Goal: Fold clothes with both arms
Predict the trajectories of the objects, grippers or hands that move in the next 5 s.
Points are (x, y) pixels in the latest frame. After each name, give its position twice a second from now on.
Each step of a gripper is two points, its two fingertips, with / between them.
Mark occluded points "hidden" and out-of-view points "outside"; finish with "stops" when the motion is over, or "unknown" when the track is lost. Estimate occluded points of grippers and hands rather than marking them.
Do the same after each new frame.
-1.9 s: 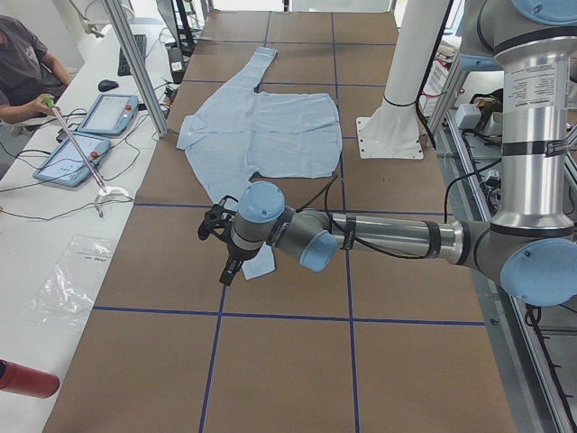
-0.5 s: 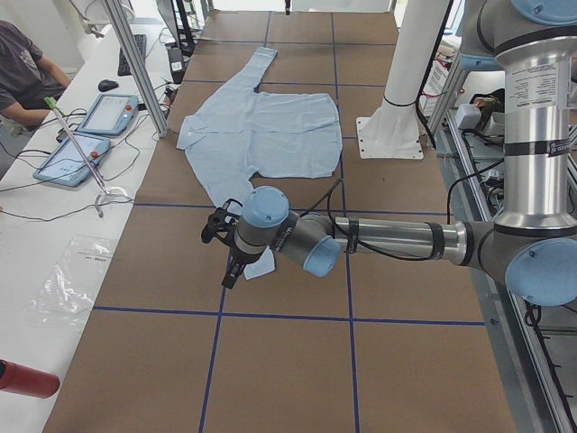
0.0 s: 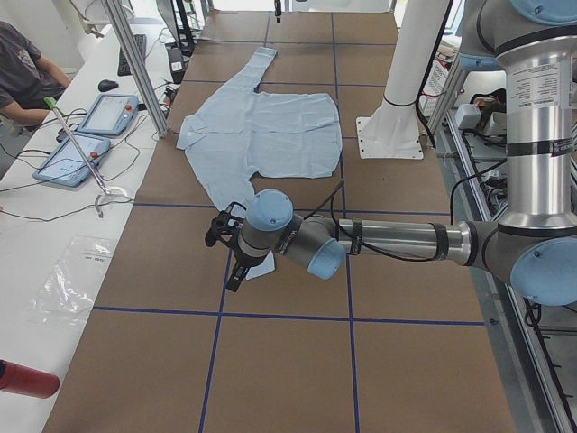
robot's right gripper: (278, 23)/(277, 18) (266, 34)/(264, 28) (264, 44)/(262, 37) (262, 46)/(261, 39) (262, 48)/(261, 41) (263, 50)/(262, 44) (263, 51)/(263, 45) (263, 49)/(263, 49) (258, 47)/(258, 47) (253, 61)/(253, 61) (235, 91)/(235, 91)

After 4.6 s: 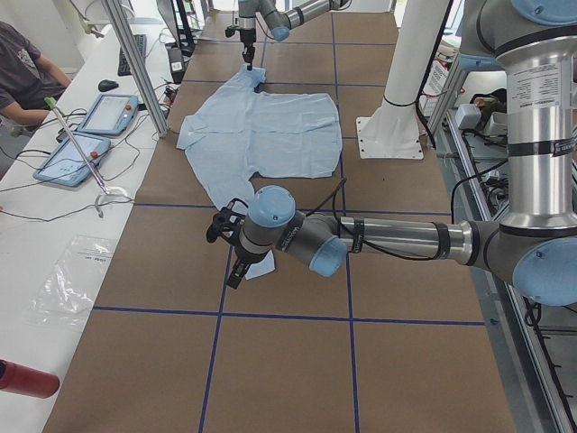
robot's left gripper: (233, 281)/(248, 254) (234, 282)/(249, 255) (235, 282)/(250, 254) (235, 282)/(250, 255) (236, 280)/(252, 253) (237, 278)/(247, 251) (246, 272)/(252, 245) (248, 277)/(253, 251) stops
robot's right gripper: (250, 70)/(250, 70) (230, 98)/(230, 98) (224, 116)/(225, 116) (224, 122)/(225, 122) (220, 127)/(227, 123) (228, 114)/(240, 110) (240, 97)/(251, 93) (241, 76)/(250, 72) (246, 70)/(254, 66) stops

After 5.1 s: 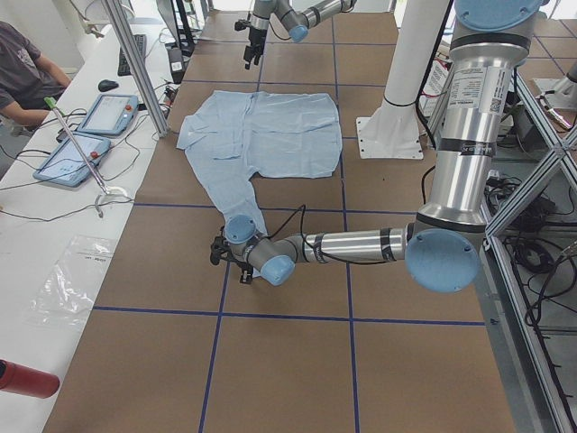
robot's left gripper: (249, 279)/(252, 264) (249, 272)/(250, 268) (248, 265)/(248, 265) (248, 272)/(250, 262) (246, 280)/(248, 263) stops

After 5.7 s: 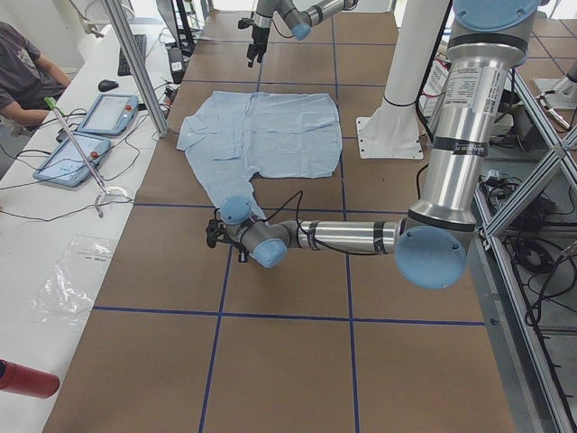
light blue long-sleeved shirt: (256, 149) (256, 145) (257, 140) (258, 137) stops
robot's left gripper: (247, 256)/(247, 256) (253, 202)/(253, 201) (257, 138)/(257, 138) (243, 108)/(243, 108) (236, 99)/(236, 98) (237, 95)/(237, 95) (243, 93)/(242, 91) (251, 97)/(246, 81) (264, 120)/(260, 101) (268, 137)/(267, 117) (266, 137)/(265, 116)
robot's right gripper: (250, 68)/(258, 64) (253, 64)/(261, 60) (255, 58)/(262, 54) (255, 58)/(262, 53) (255, 58)/(262, 53) (256, 58)/(263, 53) (258, 57)/(265, 52) (266, 64)/(272, 59) (291, 75)/(298, 69) (310, 86)/(318, 81) (320, 93)/(329, 87)

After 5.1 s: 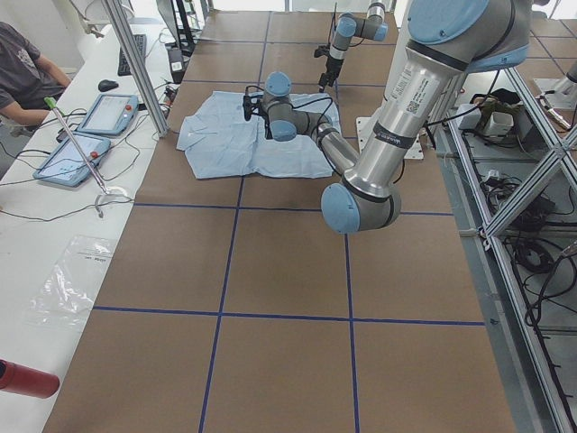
robot's left gripper: (267, 136)/(265, 116) (266, 136)/(265, 116) (266, 137)/(265, 116) (266, 137)/(265, 116) (266, 138)/(264, 117) (266, 139)/(264, 118) (266, 139)/(264, 119) (267, 141)/(265, 120) (282, 150)/(280, 130) (320, 170)/(315, 152) (334, 177)/(327, 160)

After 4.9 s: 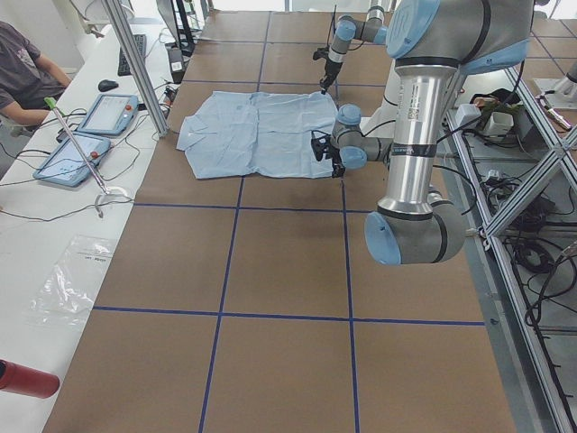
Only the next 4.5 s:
light blue long-sleeved shirt: (260, 135) (260, 135) (260, 135) (260, 135) (260, 135) (260, 135) (260, 134) (257, 133) (251, 133) (245, 133)
robot's left gripper: (333, 177)/(327, 159) (336, 179)/(330, 164) (336, 179)/(331, 166) (335, 178)/(331, 168) (334, 179)/(331, 169) (331, 175)/(329, 171) (326, 167)/(326, 167) (332, 148)/(331, 148) (317, 133)/(317, 133) (281, 133)/(281, 133)
robot's right gripper: (323, 94)/(323, 94) (322, 94)/(322, 94) (322, 93)/(322, 93) (321, 93)/(321, 93) (321, 93)/(321, 93) (321, 93)/(321, 93) (321, 92)/(321, 92) (326, 79)/(326, 79) (317, 67)/(317, 67) (290, 67)/(290, 67)

